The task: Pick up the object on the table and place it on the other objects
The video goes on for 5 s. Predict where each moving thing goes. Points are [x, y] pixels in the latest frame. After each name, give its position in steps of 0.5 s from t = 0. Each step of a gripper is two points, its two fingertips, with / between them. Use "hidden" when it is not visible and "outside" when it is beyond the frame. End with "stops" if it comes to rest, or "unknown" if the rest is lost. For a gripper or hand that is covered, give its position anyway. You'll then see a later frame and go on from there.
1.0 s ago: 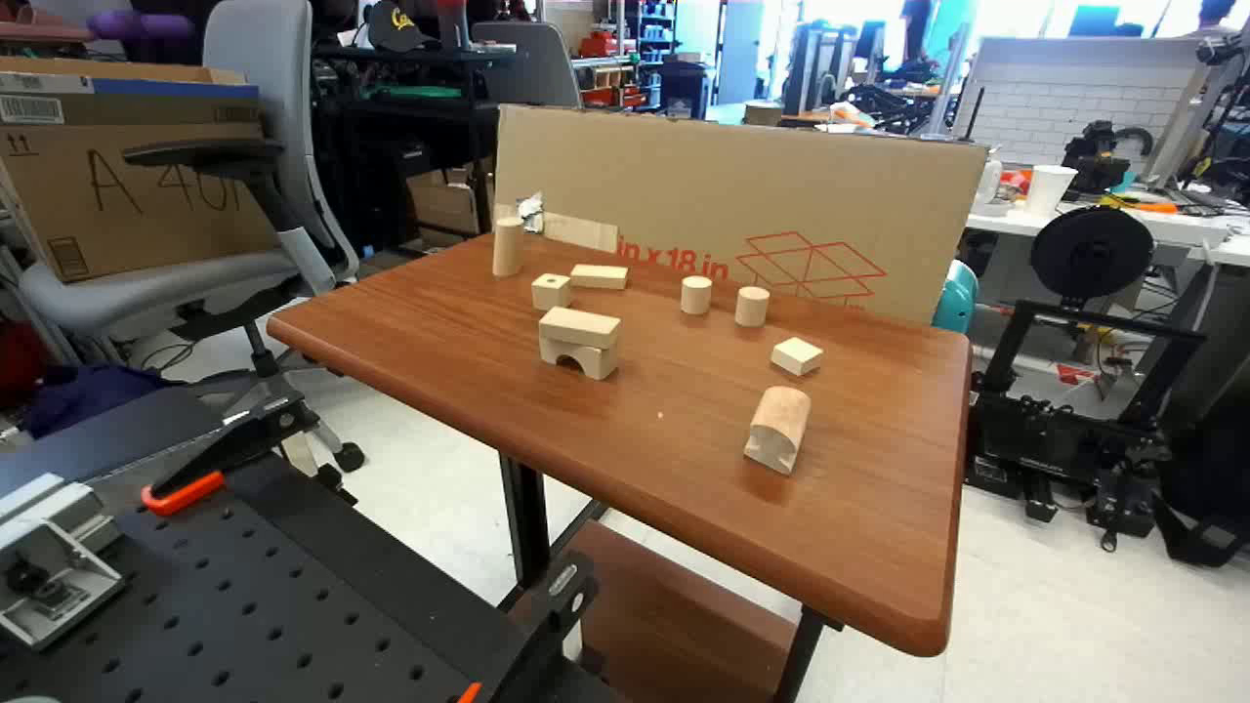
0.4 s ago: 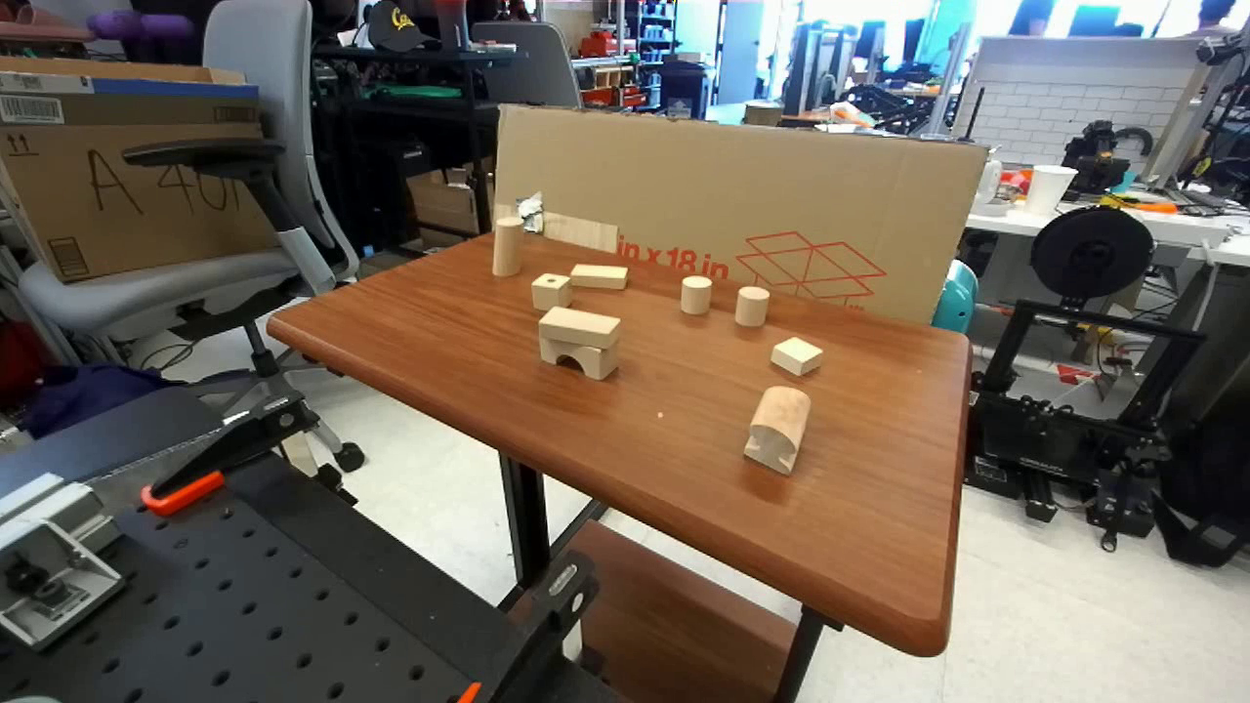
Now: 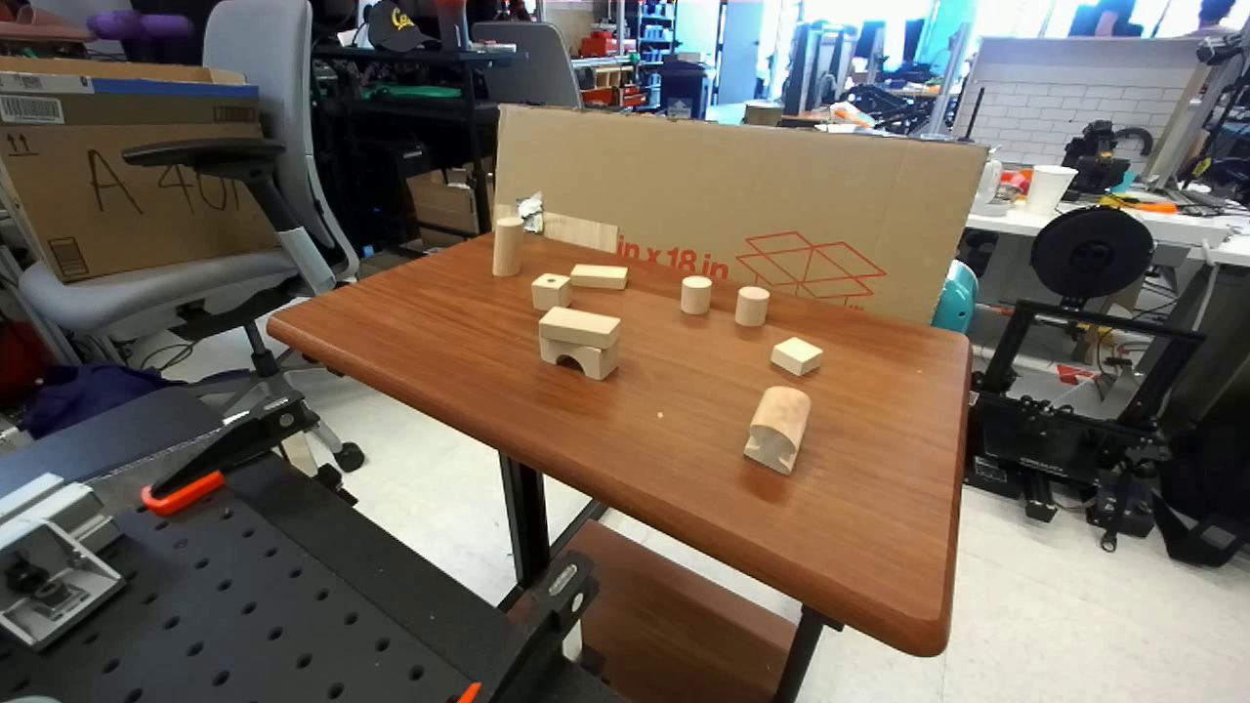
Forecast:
gripper: outside outside outside [752, 62]/[588, 68] [822, 193]/[691, 162] [854, 268]/[738, 232] [834, 315]/[737, 278] [837, 339]/[747, 302] [842, 356]/[751, 321] [827, 378]/[754, 349] [813, 369]/[780, 356]

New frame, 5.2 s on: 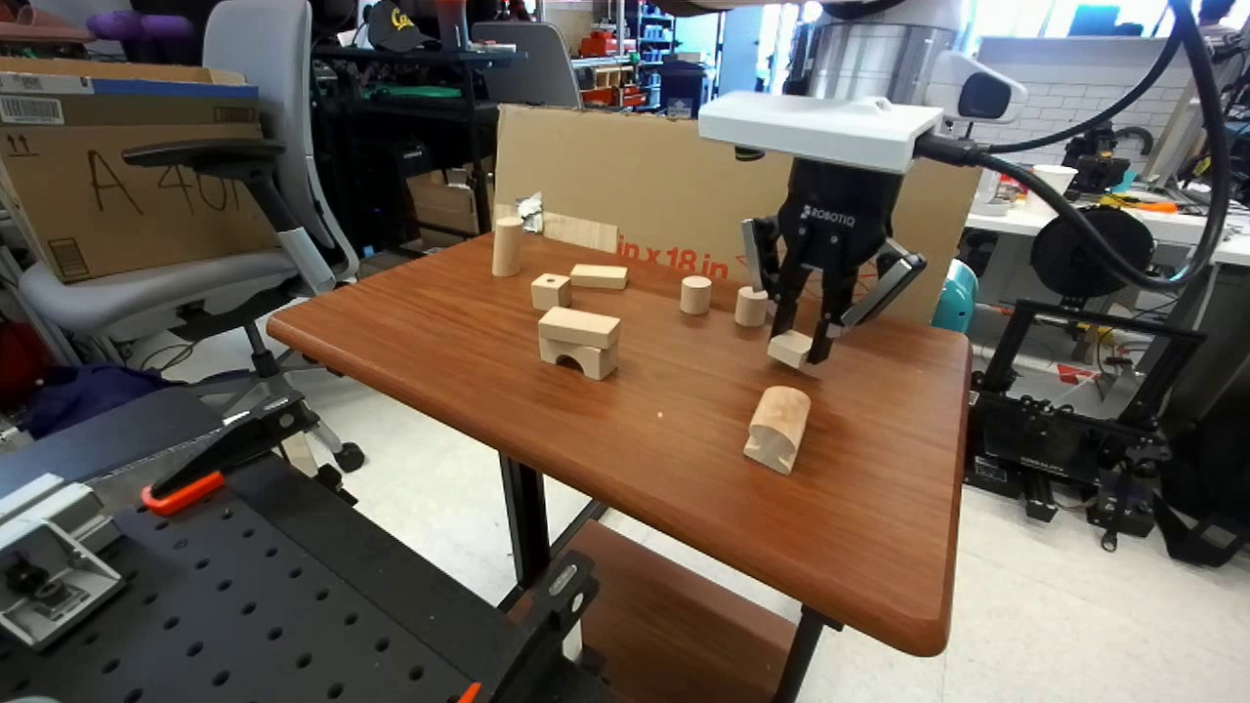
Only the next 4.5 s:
small square wooden block: [791, 350] [711, 302] [631, 254] [598, 282] [585, 292] [579, 294] [585, 301] [584, 311] stops
gripper: [813, 364]/[780, 350] [775, 294]/[741, 283] [656, 263]/[625, 257] [622, 291]/[591, 285] [609, 304]/[577, 298] [604, 297]/[570, 292] [609, 308]/[575, 304] [612, 317]/[577, 312] [608, 319]/[573, 315] [639, 302]/[565, 296]

